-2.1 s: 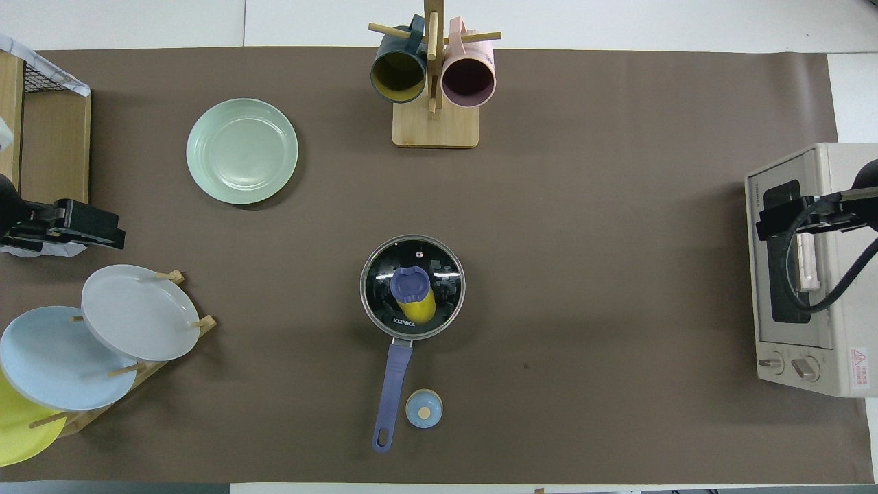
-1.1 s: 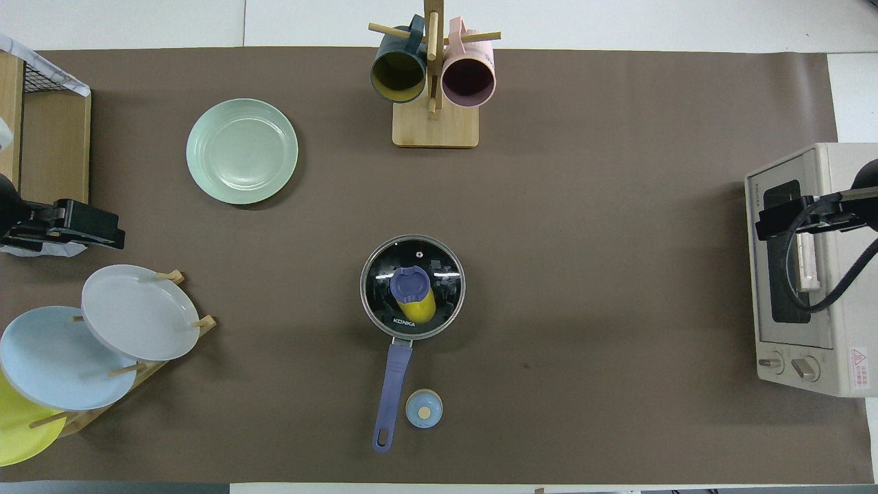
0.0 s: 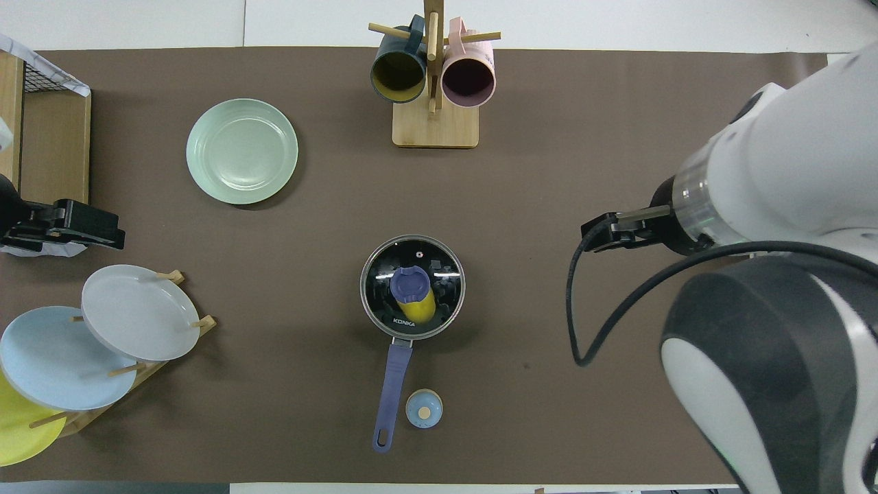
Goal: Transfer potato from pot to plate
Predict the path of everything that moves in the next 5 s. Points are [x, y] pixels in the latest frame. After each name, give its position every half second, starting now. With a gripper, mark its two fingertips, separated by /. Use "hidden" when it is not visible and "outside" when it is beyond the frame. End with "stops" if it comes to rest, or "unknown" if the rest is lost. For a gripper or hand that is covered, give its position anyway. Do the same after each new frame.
glass lid with blue knob: [413, 287] [413, 287] [413, 287] hidden [413, 287] [413, 287] [413, 287] [413, 287] [417, 283] [445, 258] [541, 206]
robot's left gripper: [114, 238]/[36, 241] [114, 238]/[36, 241] [114, 238]/[36, 241] [114, 238]/[36, 241] [114, 238]/[36, 241] [114, 238]/[36, 241] [114, 238]/[36, 241] [114, 238]/[36, 241] [115, 237]/[37, 240] [117, 233]/[39, 235] [227, 220]/[153, 225]
robot's right gripper: [678, 232]/[603, 242] [526, 248]/[456, 250] [443, 268]/[381, 270] [442, 287]/[386, 293] [442, 285]/[387, 291] [440, 284]/[387, 290] [438, 288]/[387, 294] [432, 286]/[389, 291] [429, 286]/[391, 290] [456, 254]/[415, 260] [571, 199]/[530, 211]

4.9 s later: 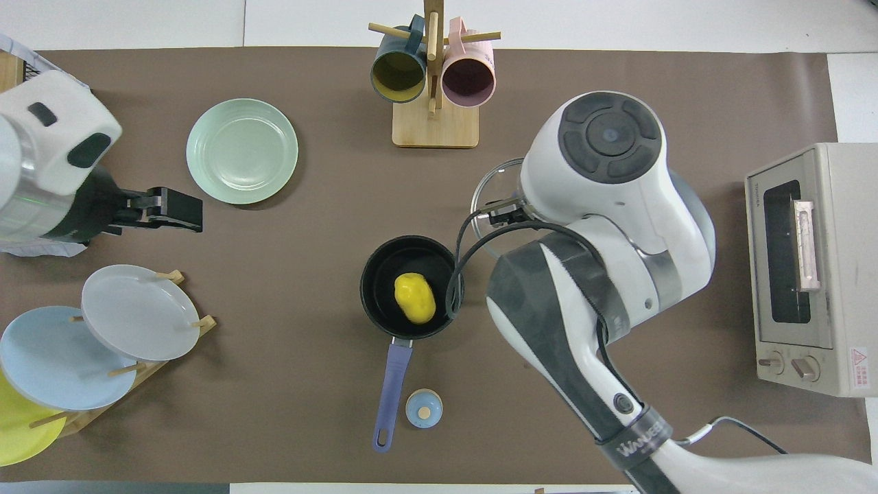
glass lid with blue knob: [524, 210] [598, 198] [633, 201] [642, 206] [646, 211] stops
yellow potato: [414, 298] [414, 298] [414, 298] [414, 298] [414, 298] [414, 298] [395, 283] [339, 241] [282, 200] [248, 159] [239, 146]
robot's left gripper: [194, 220]/[118, 224] [368, 225]/[309, 237] [410, 249]/[359, 264] [419, 259]/[370, 275] [426, 266]/[379, 282] [432, 276]/[384, 291] [423, 280]/[394, 289] [418, 271]/[388, 280] [312, 187]/[275, 196] [217, 113]/[184, 115] [247, 131]/[218, 132]
robot's right gripper: [553, 206]/[512, 216] [634, 189]/[596, 202] [657, 192]/[621, 206] [671, 200]/[636, 213] [673, 203]/[641, 215] [670, 206]/[638, 217] [672, 210]/[640, 221] [680, 205]/[635, 221] [706, 191]/[655, 208] [746, 184]/[685, 197] [787, 214]/[718, 225]

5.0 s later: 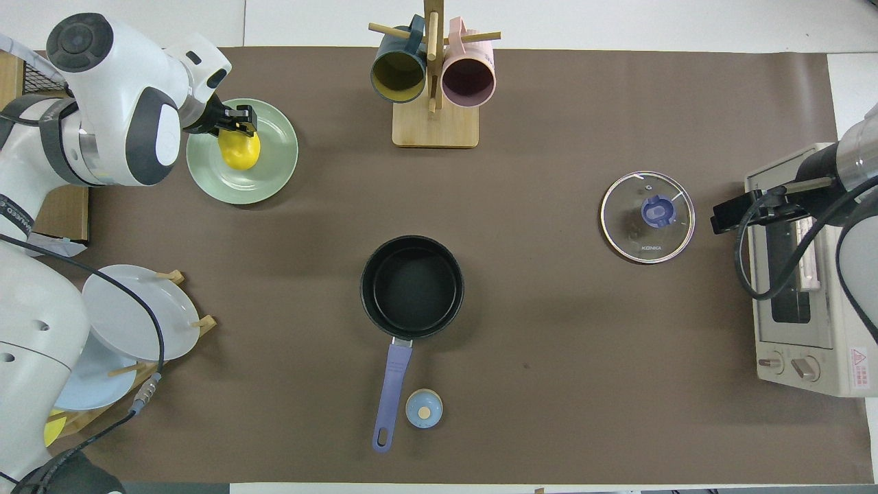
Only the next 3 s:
robot's left gripper: [247, 130]/[218, 130] [249, 139]/[215, 140] [212, 119]/[157, 122] [120, 167]/[47, 172] [116, 242]/[40, 246] [113, 233]/[35, 237] [116, 232]/[39, 236]
robot's right gripper: [786, 214]/[718, 225] [792, 215]/[724, 224] [805, 215]/[736, 222] [808, 217]/[738, 225] [805, 222]/[736, 230] [824, 219]/[754, 224] [827, 218]/[758, 223]

